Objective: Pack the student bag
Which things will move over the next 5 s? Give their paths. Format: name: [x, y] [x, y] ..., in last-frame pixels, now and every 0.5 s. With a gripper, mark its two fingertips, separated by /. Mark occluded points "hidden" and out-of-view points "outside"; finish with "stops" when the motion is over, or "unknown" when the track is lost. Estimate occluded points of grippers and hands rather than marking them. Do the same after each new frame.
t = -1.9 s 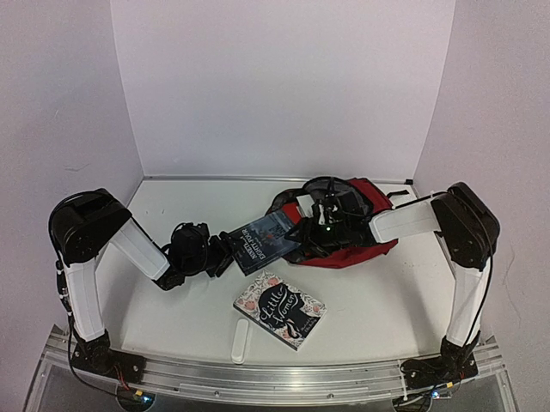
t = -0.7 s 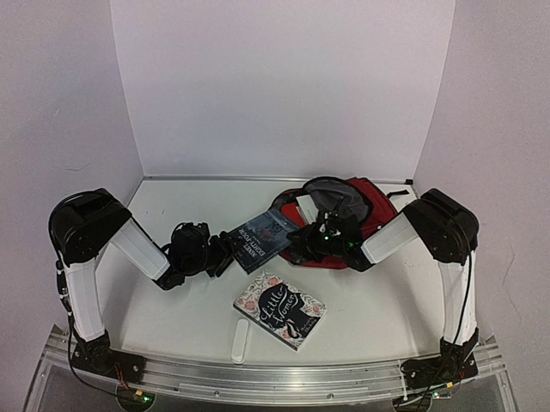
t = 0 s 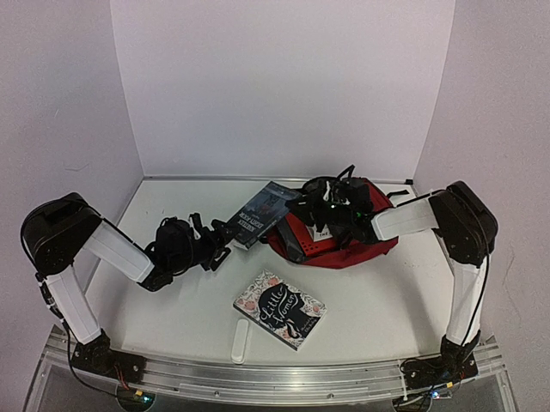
dark blue Nineteen Eighty-Four book: [260, 215] [262, 207] [263, 199] [268, 205] [270, 208] [266, 210] [265, 221] [276, 220] [293, 213] [318, 211] [328, 212]
left gripper: [240, 228]/[230, 250] [246, 220]/[240, 242] [247, 219]/[245, 235] [244, 221]/[243, 231] [246, 218]/[244, 227] [243, 216]/[240, 223] [242, 223]/[238, 229] [253, 222]/[248, 228] [272, 216]/[268, 222] [298, 211]/[293, 218] [297, 215]/[289, 225]
right gripper: [285, 203]/[291, 212] [288, 196]/[292, 204] [290, 188]/[294, 195] [298, 198]/[303, 206] [306, 204]/[312, 213] [313, 207]/[319, 214] [323, 212]/[329, 216] [329, 209]/[334, 212] [326, 200]/[331, 204] [325, 197]/[330, 201] [323, 202]/[334, 204]

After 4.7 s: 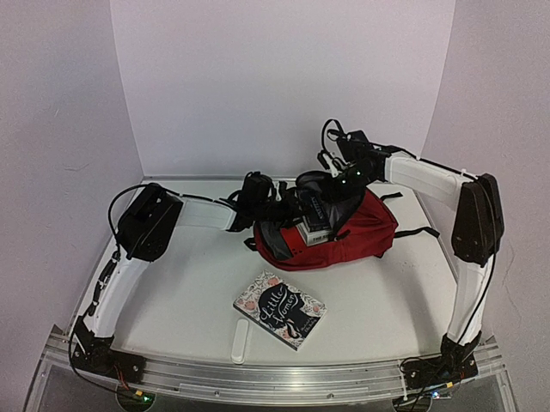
left gripper: [309, 209]/[304, 216] [287, 221]/[275, 233] [270, 251]/[249, 261] [271, 276]/[246, 282] [276, 280]/[251, 285] [277, 279]/[253, 284] [277, 277]/[253, 283] [277, 278]/[258, 284] [278, 280]/[264, 285] [274, 282]/[259, 288] [259, 293]/[242, 302]
right gripper: [324, 197]/[329, 201] [322, 207]/[338, 208] [326, 249]/[348, 246] [320, 302]/[342, 296] [316, 315]/[335, 308] [316, 311]/[338, 303] [310, 316]/[331, 313] [303, 305]/[322, 303] [296, 289]/[315, 286] [294, 297]/[308, 294] [295, 297]/[309, 294]

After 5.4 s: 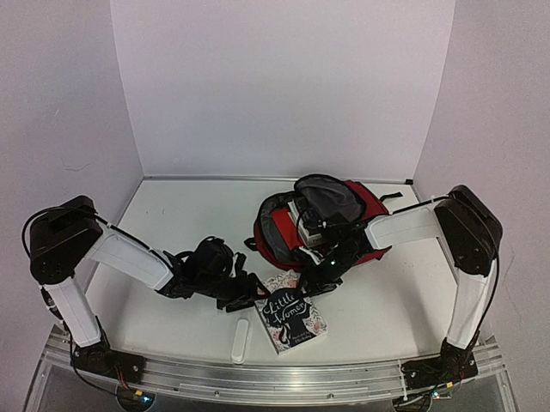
floral Little Women book: [289, 312] [282, 305] [281, 281] [246, 197] [247, 170] [253, 167] [259, 164] [263, 173] [267, 192] [266, 209] [254, 215]
left gripper: [270, 294]/[256, 304] [271, 292]/[258, 300] [269, 262]/[263, 269] [227, 183]/[224, 194] [227, 163]/[226, 174] [229, 164]/[228, 180] [232, 165]/[231, 186] [236, 176]/[235, 195] [242, 192]/[241, 204] [244, 207]/[243, 214] [235, 215]/[234, 221]
right gripper: [297, 296]/[309, 294] [293, 291]/[306, 288] [290, 225]/[309, 232] [298, 186]/[315, 194] [266, 203]/[279, 216] [272, 192]/[284, 203] [279, 180]/[289, 189] [285, 185]/[294, 194] [291, 203]/[300, 210] [299, 207]/[311, 214] [313, 191]/[325, 198]

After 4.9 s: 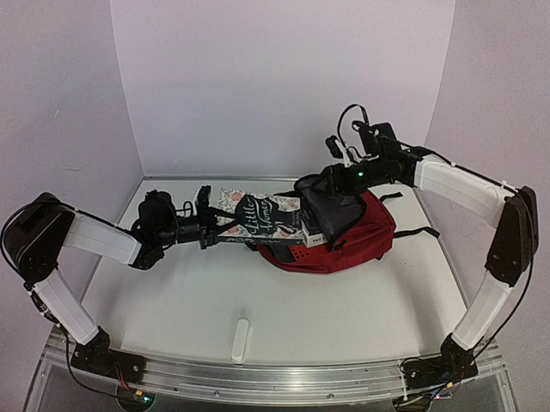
floral Little Women book: [259, 217] [242, 209] [241, 218] [261, 209] [281, 215] [293, 216] [303, 216] [313, 213] hidden hidden hidden
left gripper: [240, 216]/[238, 222] [223, 210]/[222, 216] [224, 218]/[223, 224] [246, 209]/[243, 215] [267, 215]/[264, 220] [275, 215]/[270, 223] [279, 214]/[270, 224] [286, 215]/[278, 224] [309, 215]/[300, 223] [289, 210]/[277, 221] [255, 205]/[239, 219]
right gripper: [312, 185]/[326, 192] [315, 209]/[324, 214] [320, 210]/[326, 214] [320, 200]/[326, 204] [317, 199]/[323, 204] [315, 199]/[321, 203] [314, 198]/[320, 202] [315, 198]/[321, 202] [317, 197]/[323, 201] [321, 178]/[332, 183] [327, 156]/[343, 164]

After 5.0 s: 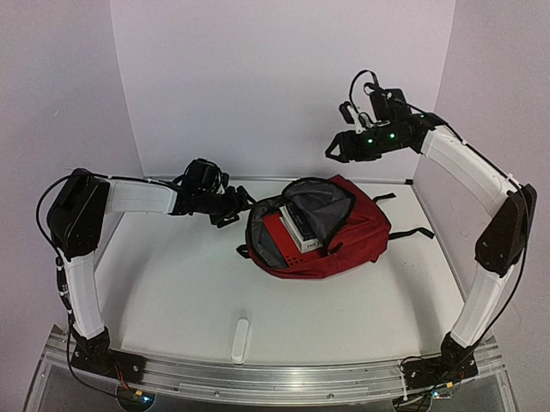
left gripper: [255, 203]/[239, 218] [252, 221]/[234, 237] [250, 223]/[233, 239] [246, 220]/[226, 232] [268, 219]/[251, 226] [318, 247]/[300, 252] [288, 254]/[275, 261] [298, 244]/[284, 251] [308, 233]/[293, 242] [323, 231]/[307, 241] [341, 244]/[327, 257]
right gripper: [326, 154]/[342, 161] [345, 191]/[357, 197] [323, 195]/[331, 200] [280, 211]/[296, 215] [320, 199]/[340, 203] [368, 226]/[387, 231] [371, 229]/[388, 235] [370, 230]/[386, 236] stops

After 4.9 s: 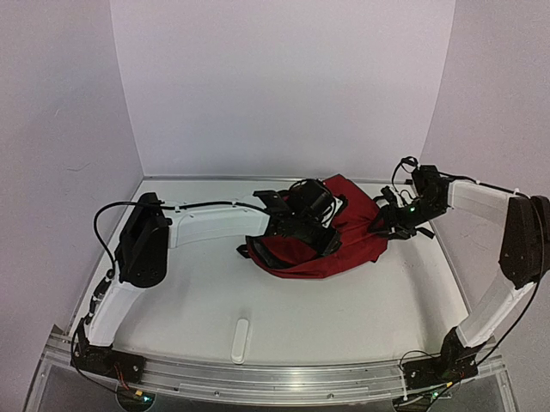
red backpack: [319, 228] [319, 228] [319, 228] [319, 228] [319, 228] [318, 228] [304, 229] [298, 229] [313, 229] [324, 229] [326, 229]
left gripper: [339, 244]/[326, 256] [348, 246]/[333, 262] [349, 247]/[334, 266] [344, 251]/[329, 270] [327, 256]/[314, 275] [308, 258]/[297, 275] [296, 250]/[291, 258] [292, 245]/[288, 252] [293, 248]/[290, 255] [293, 252]/[290, 258] [294, 252]/[292, 258]
right gripper: [368, 231]/[382, 237] [367, 230]/[379, 236] [366, 230]/[378, 236] [364, 233]/[376, 238] [365, 233]/[377, 238] [367, 229]/[377, 233] [350, 235]/[359, 239] [352, 239]/[361, 242] [382, 229]/[387, 233] [388, 218]/[397, 226] [358, 228]/[372, 235]

